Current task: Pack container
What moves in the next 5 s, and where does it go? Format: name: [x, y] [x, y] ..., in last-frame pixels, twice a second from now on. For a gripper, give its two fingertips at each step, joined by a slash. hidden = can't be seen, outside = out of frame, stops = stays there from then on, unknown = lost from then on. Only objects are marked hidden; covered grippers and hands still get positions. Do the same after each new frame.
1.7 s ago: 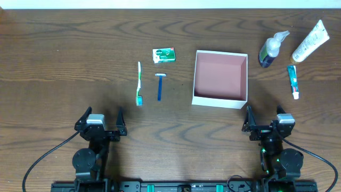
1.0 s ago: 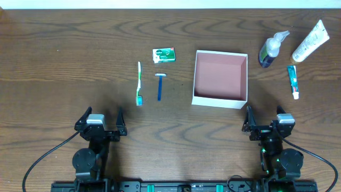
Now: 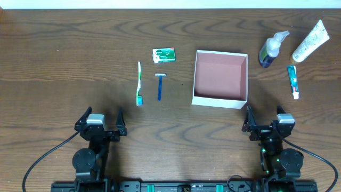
white lotion tube: [310, 43] [310, 43] [310, 43] [310, 43] [310, 43] [309, 43] [314, 37] [320, 29] [294, 31] [248, 37] [220, 44]
robot's right gripper: [249, 107]/[277, 106] [246, 106]/[274, 99] [274, 80]/[313, 77] [338, 11]/outside [323, 33]/outside [317, 36]/[338, 37] [310, 32]/[319, 32] [319, 28]/[319, 28] outside [249, 16]/[249, 16] [213, 34]/[214, 34]

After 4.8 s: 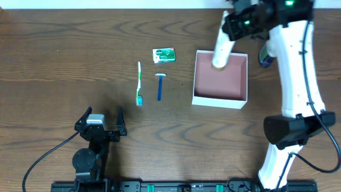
white lotion tube: [224, 42] [214, 47] [205, 53] [203, 55] stops
robot's right gripper: [224, 29]/[224, 29] [209, 37]/[210, 37] [203, 42]/[204, 42] [201, 41]/[205, 39] [202, 44]/[209, 41] [218, 23]/[236, 17] [262, 20]/[294, 21] [270, 27]/[292, 41] [268, 28]/[286, 45] stops

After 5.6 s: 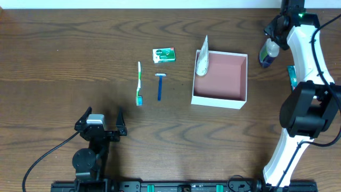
blue soap pump bottle: [271, 50] [270, 50] [273, 49] [264, 49] [243, 53] [237, 56] [231, 55] [226, 54] [222, 55] [222, 57] [222, 59]
robot's right gripper: [272, 32]/[283, 41] [275, 35]/[281, 41] [284, 27]/[290, 31] [273, 28]/[279, 32] [243, 32]/[251, 34] [237, 36]/[244, 37] [229, 39]/[236, 40] [224, 39]/[231, 39] [221, 43]/[228, 43] [220, 48]/[228, 48] [216, 49]/[232, 48]

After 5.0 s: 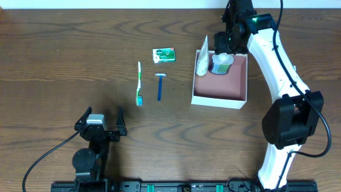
robot's right gripper: [216, 49]/[232, 48] [223, 26]/[249, 26] [268, 22]/[300, 27] [296, 36]/[328, 44] [294, 54]/[324, 60] [289, 63]/[316, 68] [289, 62]/[316, 67] [289, 72]/[315, 76] [284, 76]/[309, 79] [282, 84]/[300, 86] [283, 85]/[299, 86]

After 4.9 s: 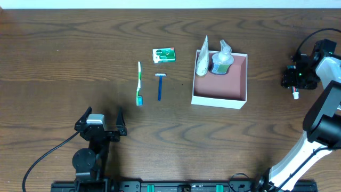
small teal toothpaste tube: [293, 82] [291, 82] [287, 69] [279, 35] [254, 49] [241, 62] [241, 67] [239, 69] [236, 76] [233, 83] [231, 85]
robot's right gripper: [283, 84]/[299, 86] [289, 86]/[294, 87] [294, 77]/[297, 78] [277, 41]/[280, 41] [253, 54]/[256, 54] [241, 66]/[243, 66] [240, 70]/[244, 71] [239, 69]/[243, 70] [241, 67]/[247, 68] [252, 65]/[258, 67] [280, 46]/[304, 58]

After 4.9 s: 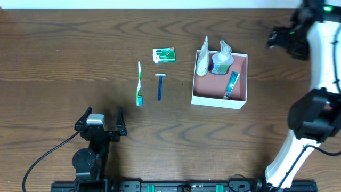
robot's left gripper: [91, 107]/[120, 108] [91, 107]/[120, 108] [102, 106]/[129, 110] [115, 64]/[140, 71] [150, 29]/[174, 44] [131, 31]/[157, 37] [138, 41]/[162, 45] [149, 46]/[172, 47] [151, 53]/[173, 52] stops
robot's right gripper: [269, 46]/[292, 56] [287, 60]/[309, 73] [285, 66]/[307, 78] stops

